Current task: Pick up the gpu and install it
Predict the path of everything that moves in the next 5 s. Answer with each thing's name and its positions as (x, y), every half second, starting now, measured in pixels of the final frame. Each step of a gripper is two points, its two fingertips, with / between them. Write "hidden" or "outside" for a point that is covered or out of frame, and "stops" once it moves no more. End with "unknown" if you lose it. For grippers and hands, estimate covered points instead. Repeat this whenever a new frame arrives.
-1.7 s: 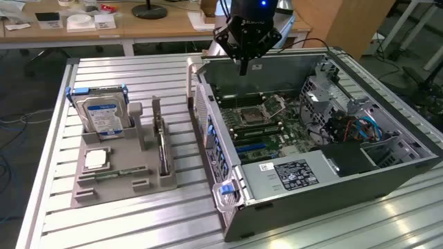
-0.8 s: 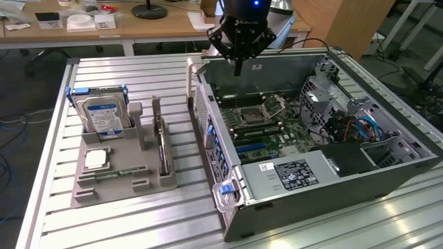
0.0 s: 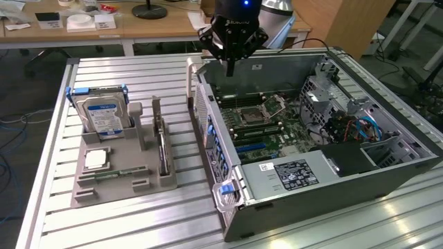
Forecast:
gripper: (228, 74)/(228, 74) (225, 74)/(225, 74) (221, 75)/(221, 75) (218, 75)/(218, 75) (215, 75)/(215, 75) (212, 75)/(212, 75) (209, 76)/(209, 76) (207, 76)/(206, 76) (204, 76)/(203, 76) (201, 76)/(201, 76) (198, 77)/(198, 77)

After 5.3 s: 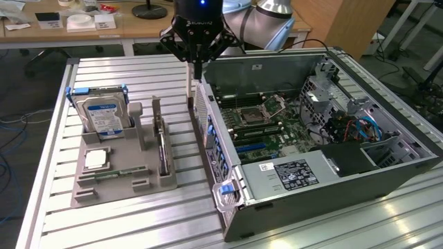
gripper: (197, 77)/(197, 77) (194, 77)/(194, 77) (192, 77)/(191, 77) (189, 78)/(189, 78) (186, 78)/(186, 78) (183, 78)/(183, 78) (181, 78)/(180, 78) (178, 79)/(177, 79) (175, 79)/(174, 79) (172, 79)/(172, 79) (169, 79)/(169, 79)

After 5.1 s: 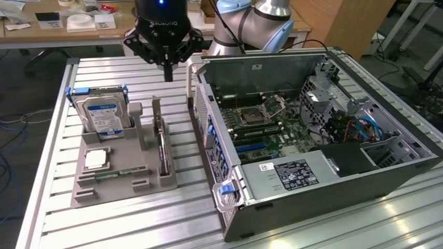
gripper: (169, 80)/(168, 80) (166, 80)/(165, 80) (163, 80)/(162, 80) (159, 80)/(159, 80) (156, 81)/(156, 81) (153, 81)/(152, 81) (150, 81)/(149, 81) stops

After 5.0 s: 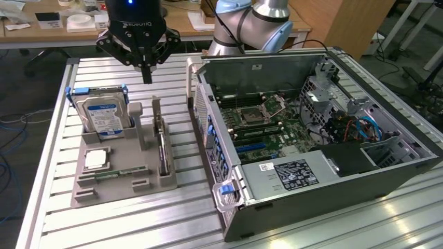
gripper: (148, 82)/(147, 82) (150, 82)/(146, 82) (156, 81)/(139, 82) (161, 80)/(134, 81) (162, 80)/(132, 82) (161, 84)/(130, 86) (161, 86)/(130, 88) (162, 89)/(131, 90) (163, 92)/(133, 93) stops

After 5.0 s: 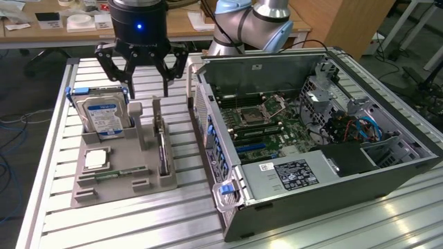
gripper: (164, 95)/(134, 96) (164, 95)/(134, 97) (164, 97)/(134, 98) (164, 98)/(135, 99) (164, 99)/(135, 101) (164, 100)/(135, 102) (165, 102)/(136, 104) (165, 104)/(136, 106) stops

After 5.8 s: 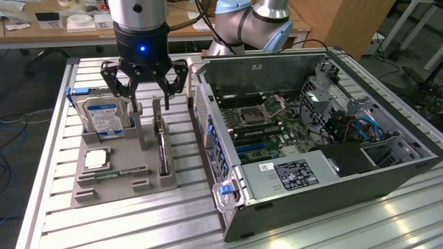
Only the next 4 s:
gripper: (165, 108)/(137, 110) (165, 108)/(137, 110) (165, 108)/(137, 110) (166, 110)/(138, 112) (168, 113)/(140, 116) (168, 117)/(140, 120) (168, 121)/(141, 124) (168, 123)/(142, 127) (169, 125)/(142, 129)

